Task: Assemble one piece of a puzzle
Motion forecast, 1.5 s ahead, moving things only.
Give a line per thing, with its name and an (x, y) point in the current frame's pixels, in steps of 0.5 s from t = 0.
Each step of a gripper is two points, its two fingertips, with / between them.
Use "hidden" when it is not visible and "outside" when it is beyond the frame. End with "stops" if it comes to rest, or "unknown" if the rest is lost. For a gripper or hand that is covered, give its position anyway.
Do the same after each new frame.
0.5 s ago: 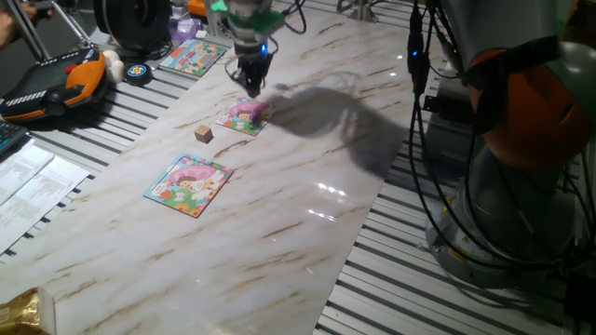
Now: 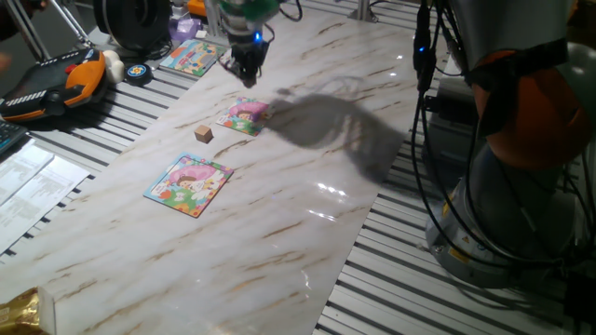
black robot gripper: (249, 87)/(252, 68) (248, 74)/(254, 56) stops

